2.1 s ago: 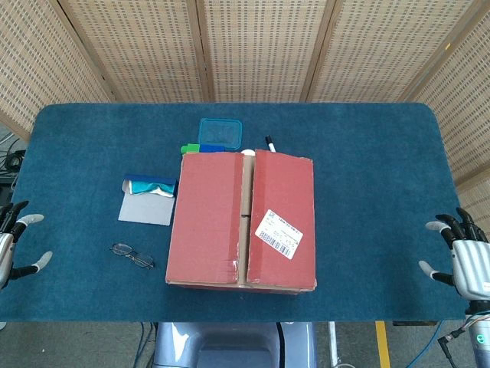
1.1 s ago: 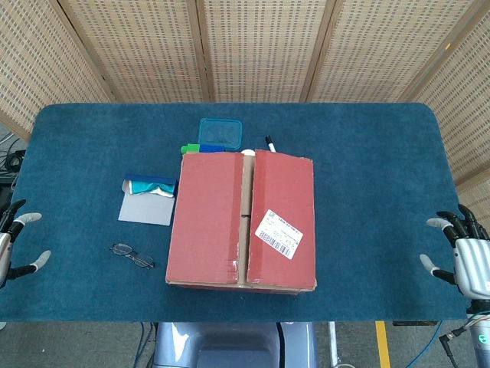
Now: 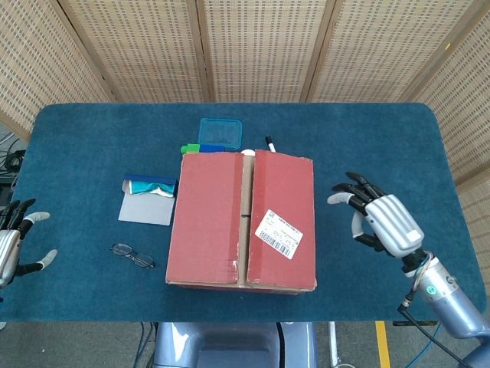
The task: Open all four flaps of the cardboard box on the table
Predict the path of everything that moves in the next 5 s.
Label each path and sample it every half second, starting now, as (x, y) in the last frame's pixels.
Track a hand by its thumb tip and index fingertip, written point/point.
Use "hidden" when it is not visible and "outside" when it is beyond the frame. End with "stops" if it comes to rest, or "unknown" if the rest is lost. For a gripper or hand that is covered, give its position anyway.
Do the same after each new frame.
left hand: (56, 251)/(49, 215) (57, 251)/(51, 216) (57, 251)/(50, 216) (54, 251)/(48, 216) (52, 251)/(44, 216) (51, 251)/(44, 216) (52, 250)/(45, 216) (53, 248)/(46, 214) (55, 247)/(48, 212) (58, 247)/(52, 212) (64, 247)/(60, 210)
right hand: (357, 214)/(328, 201) (300, 226)/(270, 220) (270, 237)/(243, 233) (259, 235)/(235, 232) (257, 233)/(234, 228) (261, 231)/(241, 226) (267, 229)/(251, 227) (280, 220)/(265, 218) (312, 201)/(297, 195) (351, 188)/(337, 183) (381, 188)/(367, 183)

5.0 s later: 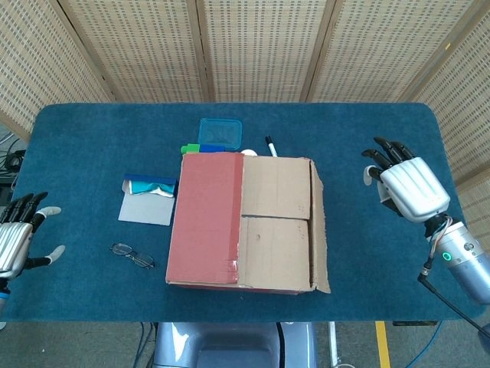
red cardboard box: (247, 224) (253, 225) (255, 225) (255, 225) (255, 225) (255, 224) (254, 223) (254, 222) (254, 222) (248, 221) (232, 221)
left hand: (64, 247)/(60, 210) (102, 245)/(114, 196) (148, 219)/(184, 199) (205, 225)/(240, 216) (231, 229)/(254, 226) (233, 229)/(247, 227) (225, 223)/(237, 219) (211, 212)/(224, 210) (184, 202)/(199, 198) (150, 195)/(167, 192) (118, 192)/(134, 189)
right hand: (381, 188)/(367, 183) (384, 204)/(362, 179) (395, 212)/(374, 188) (405, 216)/(384, 192) (413, 216)/(392, 192) (417, 215)/(396, 191) (419, 214)/(398, 189) (416, 211)/(396, 186) (412, 210)/(392, 186) (407, 210)/(387, 186) (404, 211)/(384, 186)

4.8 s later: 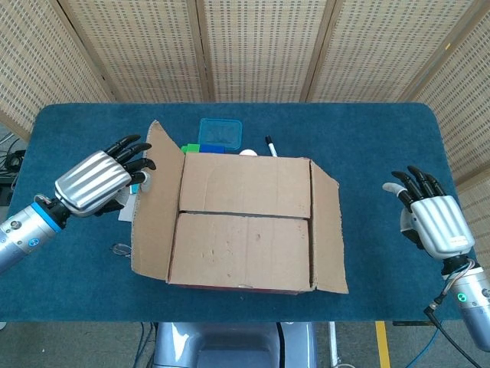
red cardboard box: (239, 220) (228, 223) (237, 224) (238, 225) (238, 225) (238, 224) (238, 224) (238, 225) (238, 224) (238, 223) (238, 219)
left hand: (126, 192)/(145, 189) (113, 194)/(130, 186) (140, 210)/(161, 170) (173, 217)/(195, 167) (189, 214)/(207, 164) (194, 213)/(210, 162) (194, 215)/(210, 163) (194, 215)/(209, 163) (191, 209)/(207, 153) (185, 186)/(197, 123) (191, 149)/(199, 90)
right hand: (404, 211)/(384, 186) (406, 211)/(385, 186) (413, 212)/(393, 187) (420, 212)/(400, 188) (425, 212)/(404, 188) (432, 212)/(411, 187) (436, 212)/(415, 187) (438, 212)/(417, 187) (441, 212)/(420, 187) (443, 212)/(423, 187) (447, 212)/(426, 187)

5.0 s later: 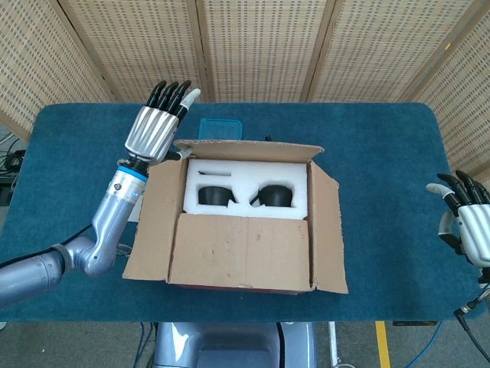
red cardboard box: (238, 219) (240, 209) (240, 202) (239, 216) stops
left hand: (191, 149)/(199, 90) (194, 136)/(201, 78) (186, 132)/(192, 75) (188, 140)/(194, 88) (191, 177)/(190, 144) (195, 215)/(191, 191) (200, 231)/(197, 206) (203, 238)/(199, 213) (195, 235)/(194, 213) (184, 243)/(188, 220) (177, 254)/(187, 234)

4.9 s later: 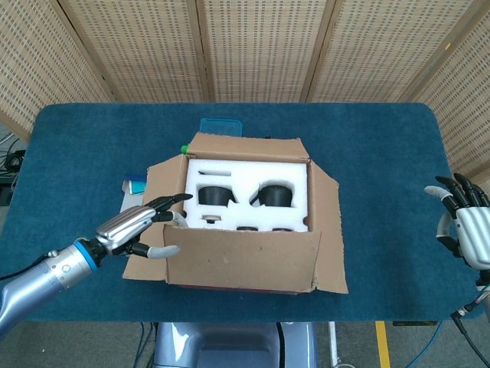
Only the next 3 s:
red cardboard box: (239, 218) (239, 218) (239, 228) (239, 236) stops
left hand: (178, 249)/(187, 228) (169, 275)/(186, 258) (164, 285)/(180, 269) (157, 287)/(171, 268) (141, 259)/(148, 226) (113, 241)/(111, 204) (91, 247)/(86, 209)
right hand: (446, 214)/(425, 189) (445, 214)/(424, 188) (445, 214)/(425, 189) (445, 215)/(425, 190) (443, 217)/(423, 192) (440, 221)/(421, 195) (439, 225)/(423, 196)

